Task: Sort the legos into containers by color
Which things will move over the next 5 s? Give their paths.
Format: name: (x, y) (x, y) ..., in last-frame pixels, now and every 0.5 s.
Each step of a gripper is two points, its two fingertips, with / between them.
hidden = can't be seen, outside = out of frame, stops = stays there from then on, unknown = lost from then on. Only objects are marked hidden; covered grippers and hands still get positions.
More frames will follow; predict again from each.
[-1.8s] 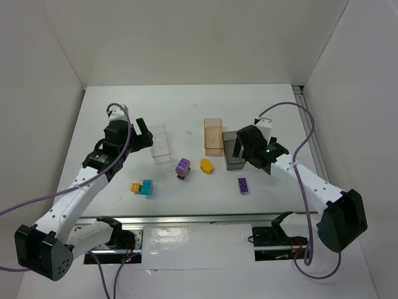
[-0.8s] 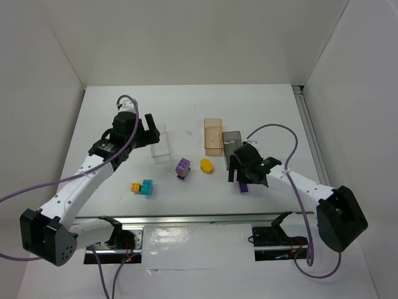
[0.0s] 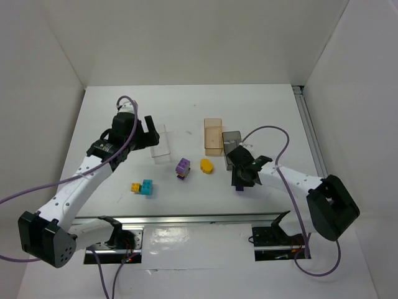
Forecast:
flat purple brick: (239, 184) (237, 156) hidden hidden hidden hidden hidden (231, 147) stops
rounded yellow brick: (206, 166) (206, 166) (206, 166) (206, 166) hidden hidden hidden (215, 143) stops
long yellow brick: (182, 171) (182, 171) (182, 171) (182, 171) (182, 171) (182, 171) (182, 171) (182, 171) hidden hidden (193, 160)
curved purple brick: (182, 174) (182, 174) (182, 174) (182, 174) (182, 174) (182, 174) (182, 174) (182, 174) (184, 174) (185, 174) (190, 169)
robot's left gripper: (136, 139)/(157, 136) (134, 140)/(155, 136) (134, 143)/(155, 139) (123, 142)/(144, 135) (119, 142)/(140, 134) (117, 142)/(138, 134) (119, 142)/(140, 134) (119, 142)/(140, 134) (120, 143)/(140, 135) (122, 143)/(142, 136) (123, 143)/(144, 137)
robot's right gripper: (235, 183)/(243, 184) (232, 141)/(239, 142) (219, 143)/(234, 142) (202, 169)/(220, 162) (203, 170)/(211, 166) (213, 136)/(223, 134) (205, 131)/(222, 129) (177, 157)/(196, 157) (176, 166)/(192, 168) (182, 165)/(191, 166) (185, 167)/(193, 166)

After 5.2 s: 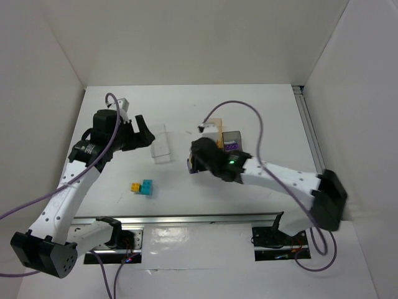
rounded purple brick: hidden (206, 141) (202, 148) (200, 151) hidden hidden (230, 152) stops
long yellow brick: (193, 160) (198, 149) (195, 153) (192, 154) (188, 145) (183, 138) (183, 142) (186, 146) (187, 151) stops
small teal brick: (191, 164) (193, 152) (189, 157) (187, 161) hidden hidden hidden hidden hidden hidden hidden
curved purple brick: (192, 166) (191, 154) (188, 159) (184, 161) (180, 154) (175, 147) (176, 150) (177, 155) (177, 160) stops
robot's left gripper: (133, 140)/(153, 137) (173, 146)/(179, 153) (186, 156)/(185, 163) (194, 162)/(192, 165) (188, 154)/(189, 156) (180, 144)/(183, 143) (179, 148)/(183, 147) (184, 150)/(186, 151) (185, 154)/(186, 158) (186, 155)/(187, 159) (187, 157)/(187, 161)
robot's right gripper: (193, 160)/(201, 159) (205, 141)/(209, 139) (199, 151)/(202, 149) (197, 154)/(199, 151) (209, 143)/(214, 142) (234, 145)/(241, 146) (229, 144)/(243, 146) (216, 136)/(232, 136) (198, 149)/(207, 142) (189, 157)/(194, 147) (186, 157)/(189, 149)

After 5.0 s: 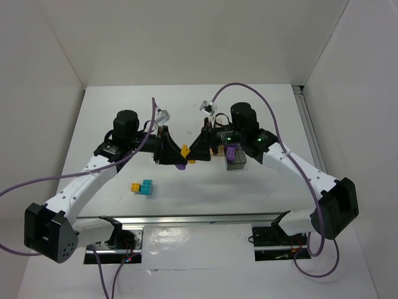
long yellow brick: (188, 154) (189, 153) (211, 128) hidden (211, 133) (211, 133) (211, 133) (211, 133) (211, 133) hidden hidden
small teal brick: hidden (182, 155) hidden hidden hidden hidden (188, 141) (189, 138) stops
curved purple brick: (178, 163) (179, 163) (178, 153) (167, 141) (167, 141) (174, 144) (184, 148) (187, 146) stops
robot's left gripper: (187, 157)/(187, 161) (186, 157)/(187, 161) (182, 147)/(186, 149) (166, 137)/(172, 135) (166, 137)/(172, 136) (173, 138)/(178, 138) (190, 142)/(192, 144) (193, 140)/(194, 142) (193, 138)/(194, 139) (193, 138)/(194, 140) (193, 141)/(195, 143)
robot's right gripper: (186, 157)/(189, 149) (187, 155)/(189, 150) (209, 130)/(216, 129) (214, 133)/(221, 133) (209, 127)/(224, 127) (200, 132)/(215, 130) (195, 152)/(204, 145) (190, 152)/(198, 143) (186, 148)/(191, 143) (185, 148)/(188, 145) (187, 152)/(191, 148)

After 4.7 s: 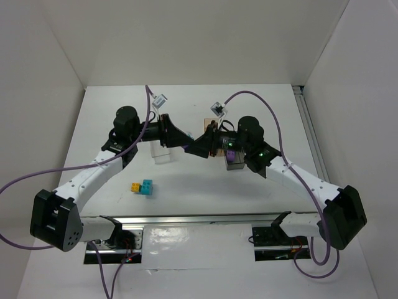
small teal brick: (189, 137) (193, 138) (196, 138) (197, 136) (201, 142) (205, 145) (206, 147) (205, 150) (205, 152) (205, 152) (203, 155)
curved purple brick: (187, 146) (190, 146) (192, 146) (194, 143) (196, 146) (200, 148) (201, 150) (200, 153) (200, 154) (200, 155) (199, 158)
robot's left gripper: (192, 139)/(193, 141) (195, 140)/(196, 142) (198, 141)/(198, 143) (200, 137)/(200, 139) (196, 131)/(198, 134) (189, 133)/(194, 136) (191, 145)/(192, 149) (198, 152)/(197, 158) (201, 152)/(200, 155) (201, 152)/(201, 154) (200, 156)/(200, 159)
robot's right gripper: (185, 149)/(188, 146) (189, 151)/(192, 147) (191, 151)/(196, 147) (193, 147)/(198, 143) (197, 154)/(202, 151) (203, 154)/(209, 151) (204, 157)/(208, 154) (202, 161)/(206, 157) (202, 162)/(206, 158) (202, 163)/(211, 156) (202, 159)/(210, 152)

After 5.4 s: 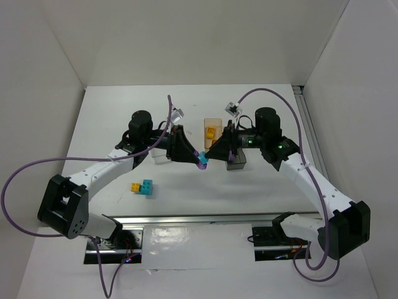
small teal brick: (203, 158) (203, 157) (208, 153) (234, 132) hidden hidden hidden hidden hidden (156, 146) (156, 146)
curved purple brick: (200, 161) (200, 161) (201, 159) (215, 150) (235, 154) (236, 157) (238, 158) hidden hidden hidden (238, 158)
robot's left gripper: (200, 157)/(199, 160) (200, 157)/(199, 160) (200, 157)/(200, 160) (215, 141)/(217, 142) (232, 151)/(238, 151) (224, 151)/(240, 152) (152, 129)/(172, 124) (108, 160)/(123, 148) (107, 164)/(121, 151) (105, 166)/(119, 154) (103, 166)/(116, 153)
robot's right gripper: (205, 155)/(209, 148) (201, 162)/(204, 155) (202, 159)/(205, 156) (239, 133)/(246, 134) (267, 133)/(275, 136) (265, 133)/(273, 135) (220, 140)/(227, 140) (165, 151)/(172, 148) (152, 145)/(166, 140) (151, 151)/(165, 144) (138, 189)/(154, 174)

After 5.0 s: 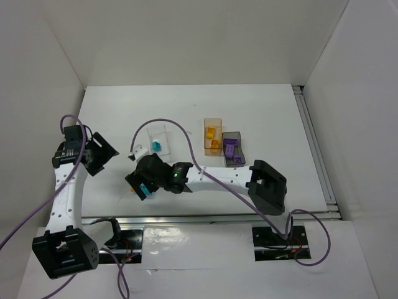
large teal brick: (146, 188) (146, 188) (146, 188) hidden (179, 175) (191, 165) (198, 163) (201, 167) (201, 168) (202, 167) (207, 167)
small square yellow brick: (136, 187) (136, 187) (137, 188) (148, 187) (171, 177) (183, 168) (188, 163) hidden (193, 170) (192, 165) (185, 145)
robot's left gripper: (103, 166)/(116, 153) (100, 166)/(114, 153) (102, 166)/(115, 152) (107, 164)/(121, 152) (148, 161)/(159, 156) (163, 170)/(176, 170) (176, 166)/(190, 176) (183, 166)/(195, 177) (189, 170)/(193, 173) (191, 168)/(195, 172) (180, 150)/(185, 152)
robot's right gripper: (138, 189)/(154, 174) (143, 182)/(159, 177) (143, 187)/(154, 184) (153, 187)/(161, 184) (178, 171)/(186, 168) (190, 164)/(198, 162) (198, 163)/(205, 161) (199, 164)/(205, 162) (198, 165)/(205, 163) (197, 164)/(203, 162) (204, 165)/(211, 163)

